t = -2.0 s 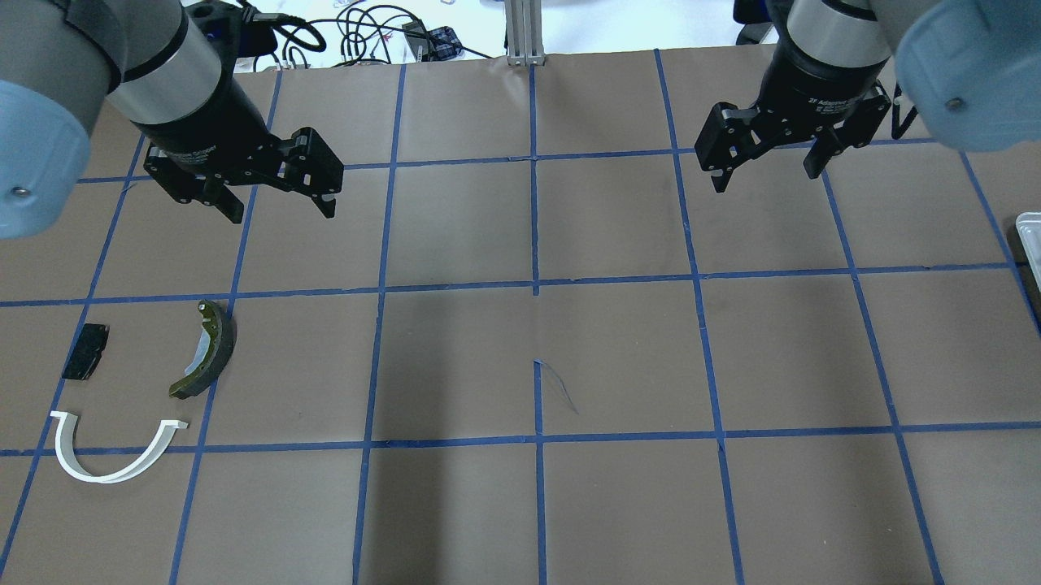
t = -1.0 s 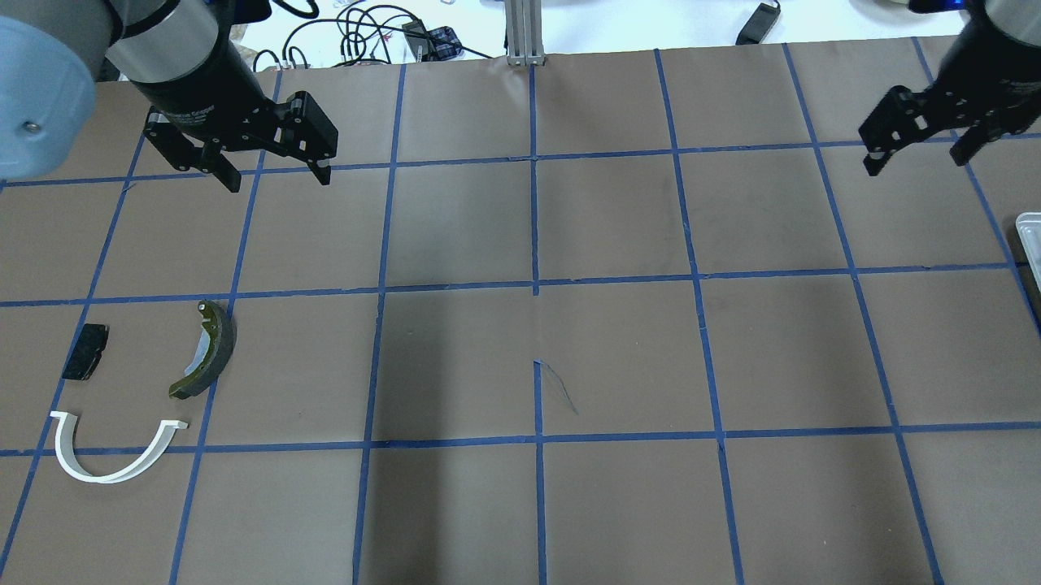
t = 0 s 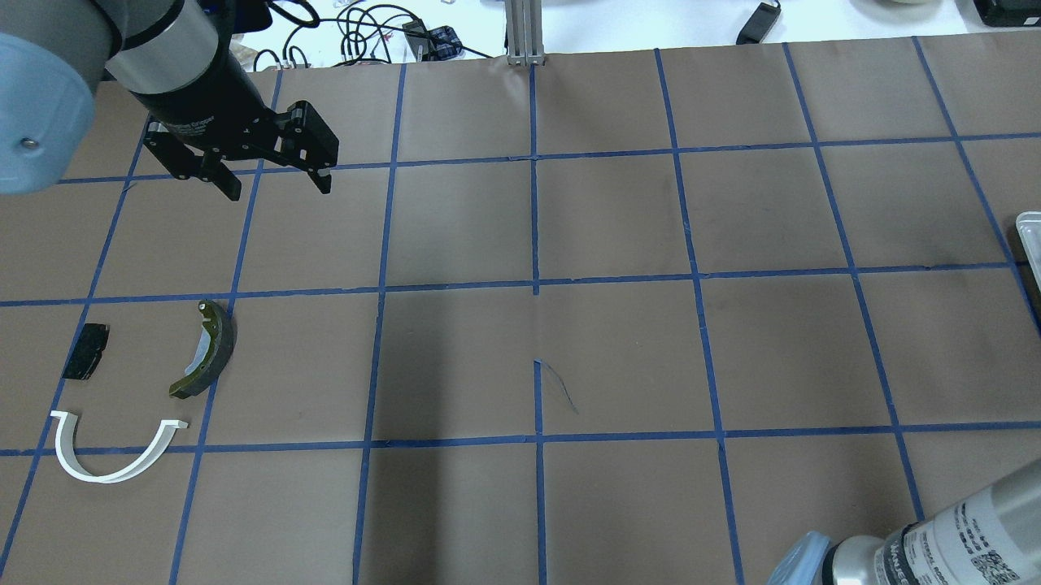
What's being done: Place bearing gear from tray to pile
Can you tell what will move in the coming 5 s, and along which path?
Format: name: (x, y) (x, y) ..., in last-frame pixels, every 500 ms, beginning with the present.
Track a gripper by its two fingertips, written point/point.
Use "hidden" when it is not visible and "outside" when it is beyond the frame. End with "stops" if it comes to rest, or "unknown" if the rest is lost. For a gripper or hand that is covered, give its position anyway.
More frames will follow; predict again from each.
robot's right gripper: outside outside outside outside outside outside outside outside (902, 147)/(917, 142) (685, 186)/(701, 184) (550, 284)/(566, 283)

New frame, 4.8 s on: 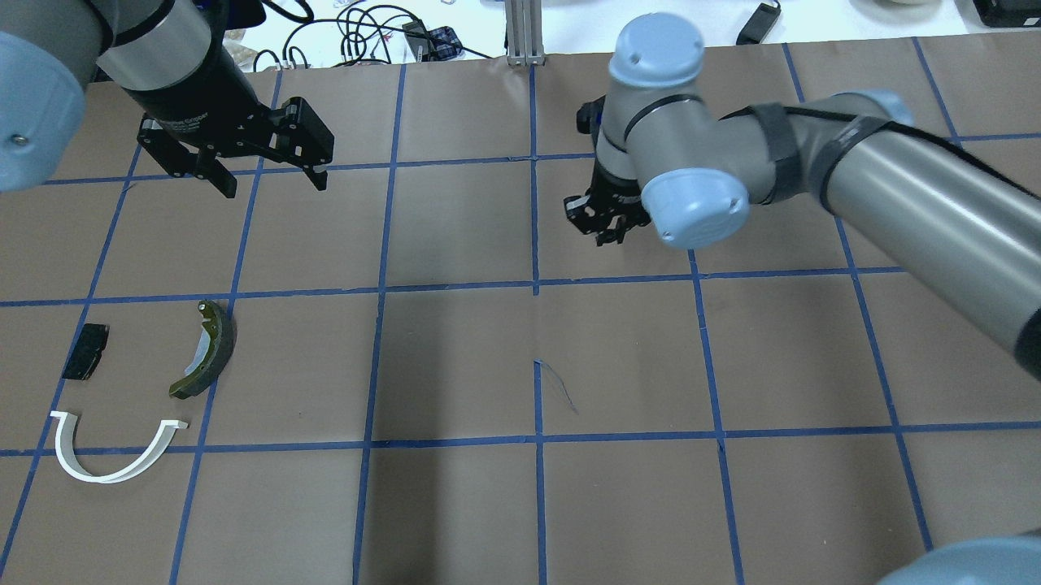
small black bearing gear: (605, 239) (531, 299) (485, 336) (485, 336) (485, 336) (485, 336) (485, 336) (485, 336) (485, 336) (483, 334) (399, 287)
robot's left gripper: (238, 190)/(321, 183) (238, 191)/(320, 183) (238, 190)/(320, 183) (246, 193)/(327, 185) (333, 208)/(404, 201) (434, 285)/(494, 278) (450, 331)/(506, 324) (457, 339)/(506, 334) (478, 344)/(501, 342) (473, 325)/(489, 324) (379, 287)/(396, 286)
robot's right gripper: (605, 239)/(621, 237) (506, 321)/(522, 320) (476, 331)/(502, 328) (543, 274)/(602, 267) (743, 213)/(804, 205) (950, 218)/(1012, 212) outside outside outside outside outside

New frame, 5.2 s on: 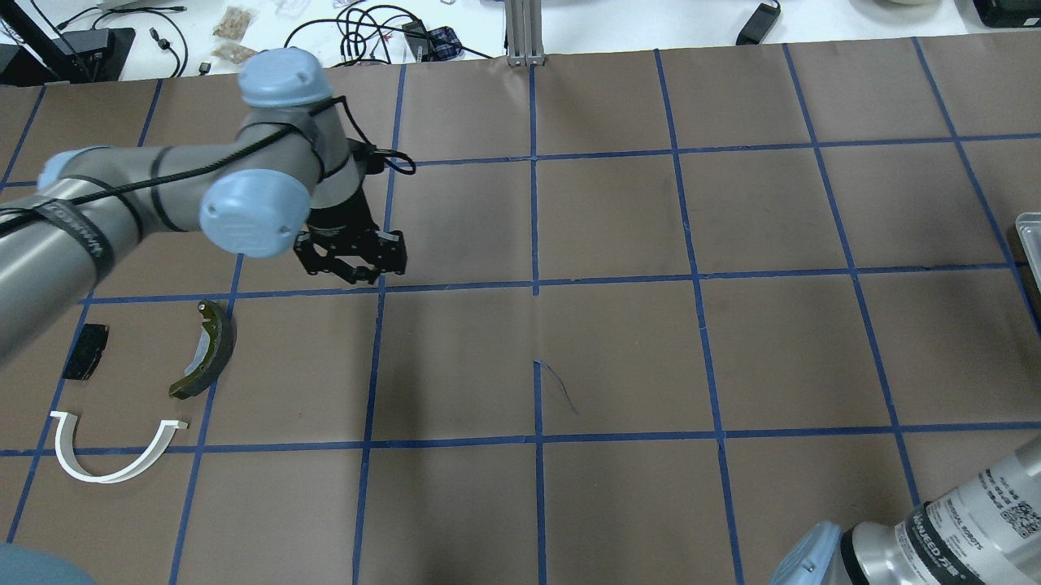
small black bearing gear: (361, 276) (261, 282) (218, 310) (181, 340) (151, 364) (151, 364) (151, 364) (151, 364) (151, 364) hidden hidden
small black bearing gear: hidden hidden hidden hidden (697, 247) (564, 287) (503, 307) stops
robot's left gripper: (332, 284)/(350, 284) (213, 301)/(230, 301) (155, 323)/(169, 325) (148, 332)/(167, 335) (125, 321)/(175, 329) (151, 289)/(204, 296) (212, 245)/(272, 247) (274, 243)/(336, 242) (364, 257)/(424, 252) (461, 298)/(517, 292) (477, 317)/(530, 314)
robot's right gripper: outside outside outside (889, 199)/(910, 197) (685, 250)/(705, 251) (560, 288)/(579, 291) (502, 310)/(520, 313) (501, 281)/(550, 288) (606, 222)/(670, 224) (681, 169)/(758, 165) (705, 194)/(787, 184)

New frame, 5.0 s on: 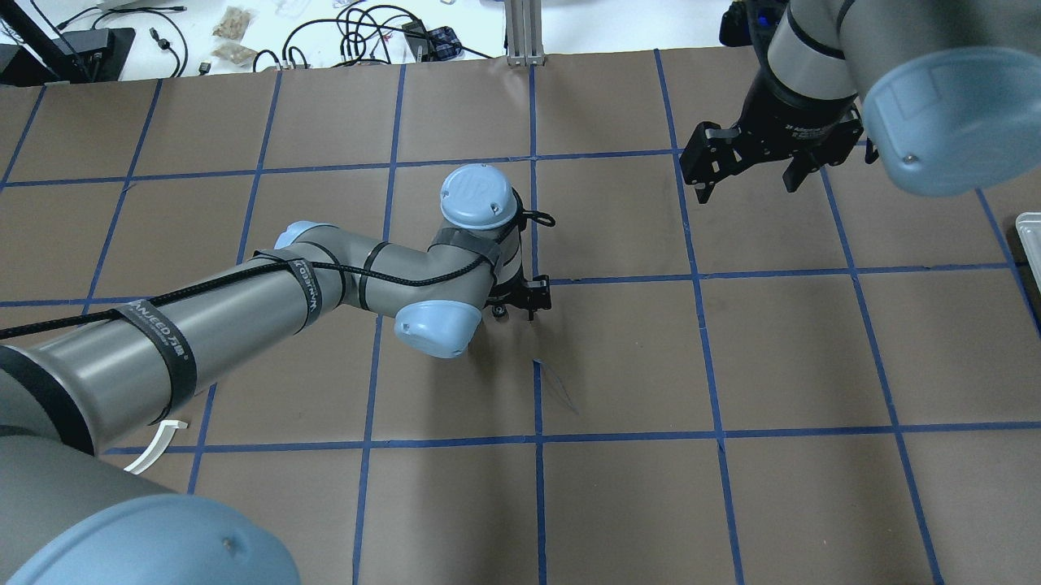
small black bearing gear: (499, 309) (499, 309) (457, 273) (335, 267) (247, 289) (213, 307) (178, 324) (151, 338) stops
robot's left gripper: (478, 317)/(530, 314) (490, 310)/(509, 309) (455, 277)/(473, 275) (316, 270)/(335, 271) (181, 305)/(199, 308) (145, 324)/(162, 327) (132, 329)/(159, 334) (124, 285)/(176, 295) (189, 225)/(258, 224) (246, 185)/(326, 183) (245, 193)/(329, 193)
robot's right gripper: (705, 195)/(787, 185) (715, 187)/(798, 178) (714, 172)/(798, 164) (722, 174)/(809, 165) (732, 176)/(821, 172) stops

